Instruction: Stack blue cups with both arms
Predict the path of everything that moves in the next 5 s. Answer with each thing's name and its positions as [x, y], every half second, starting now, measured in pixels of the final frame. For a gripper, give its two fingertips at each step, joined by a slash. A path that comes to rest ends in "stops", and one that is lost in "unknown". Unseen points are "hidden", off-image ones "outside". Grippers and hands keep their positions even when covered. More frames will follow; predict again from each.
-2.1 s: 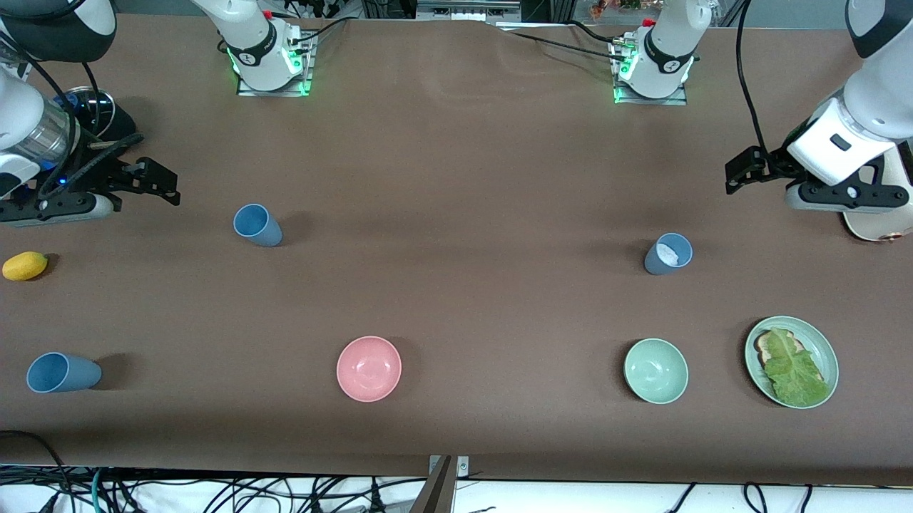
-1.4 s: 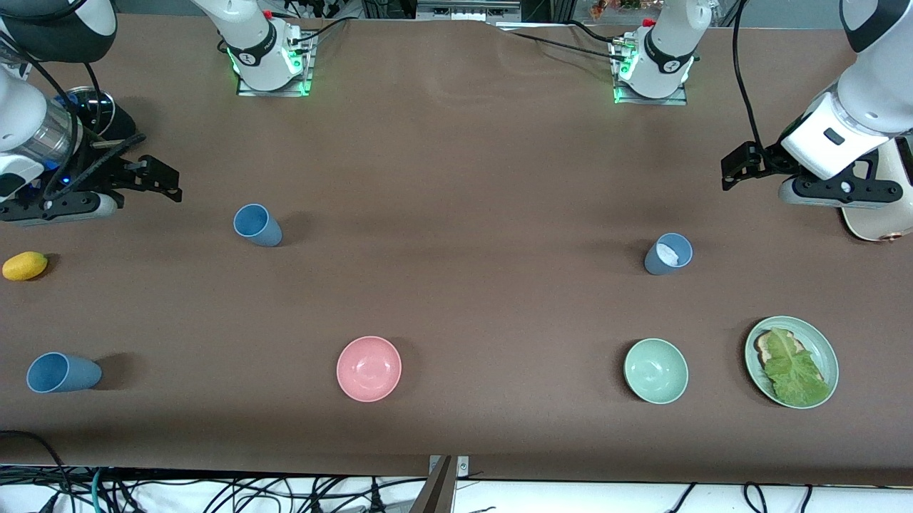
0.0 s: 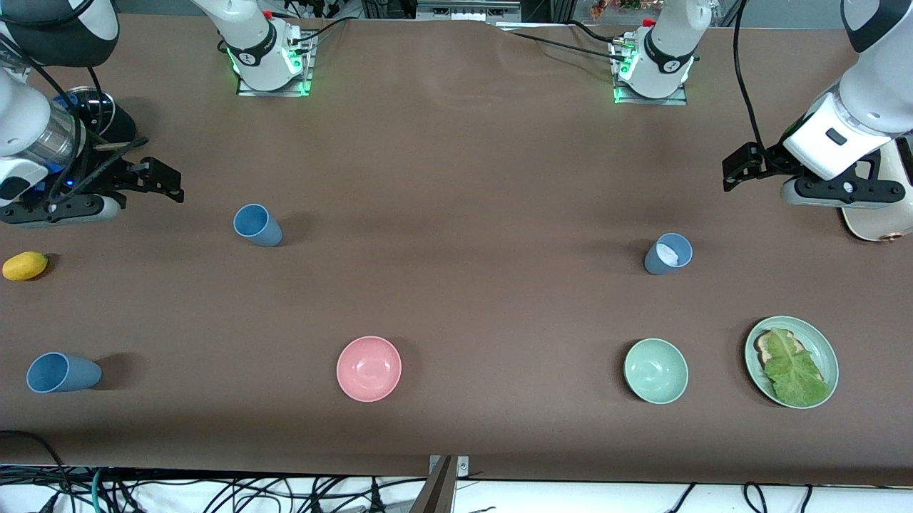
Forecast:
pale blue cup with white inside: [668, 254] [668, 254] [668, 254] [668, 254] [668, 254] [663, 253] [625, 250] [534, 237] [502, 228] hidden [494, 221]
robot's left gripper: [727, 185]/[783, 189] [727, 185]/[783, 189] [723, 188]/[776, 191] [703, 251]/[747, 251] [676, 251]/[712, 254] [674, 250]/[684, 252] [643, 255]/[643, 255] [542, 240]/[542, 240] [507, 227]/[507, 227] [496, 223]/[517, 229] [586, 225]/[635, 228]
robot's right gripper: [126, 203]/[179, 198] [127, 203]/[179, 198] [132, 202]/[184, 197] [154, 205]/[201, 200] [193, 217]/[234, 214] [209, 219]/[248, 216] [211, 226]/[248, 222] [214, 228]/[250, 224] [225, 230]/[248, 227] [236, 229]/[240, 229] [232, 231]/[234, 231]

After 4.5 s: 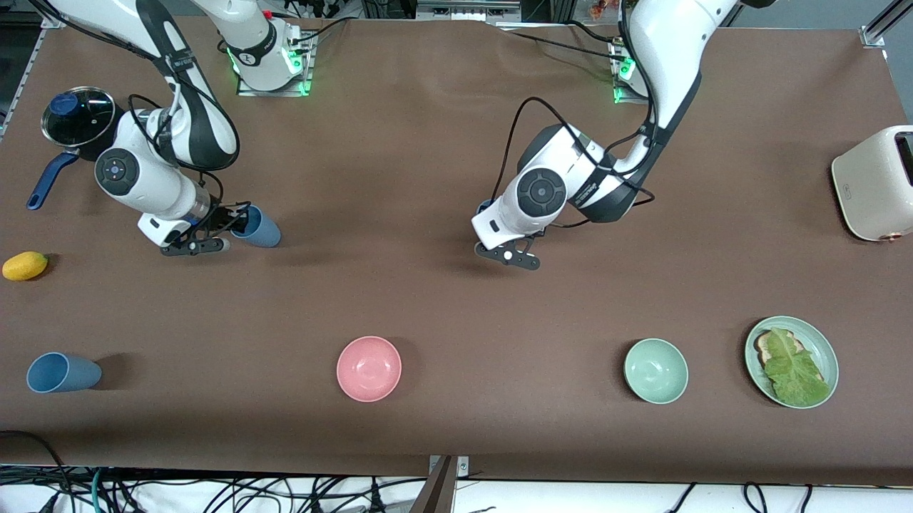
blue cup: [257, 227] [258, 230] [326, 219] [441, 195] [480, 189] [500, 187] [499, 190] [499, 194] [498, 198] [498, 200] [495, 207]
robot's left gripper: [497, 224]/[514, 229] [569, 224]/[617, 229] [724, 214]/[780, 212] [737, 183]/[795, 183] [735, 177]/[792, 177] stops
robot's right gripper: [236, 229]/[241, 229] [232, 230]/[235, 230] [288, 230]/[290, 230] [427, 189]/[430, 189] [477, 174]/[480, 174] [480, 179]/[483, 179] [477, 185]/[480, 185] [477, 192]/[480, 193] [477, 194]/[480, 194] stops

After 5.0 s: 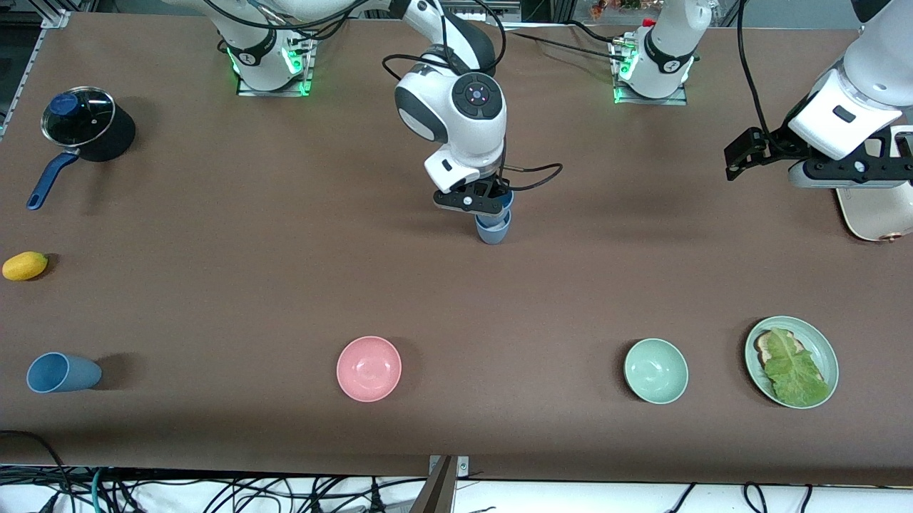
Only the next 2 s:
robot's right gripper: [474, 200]/[477, 200] [473, 203]/[489, 206] [401, 221]/[447, 227] [263, 220]/[317, 218] [134, 189]/[188, 185]

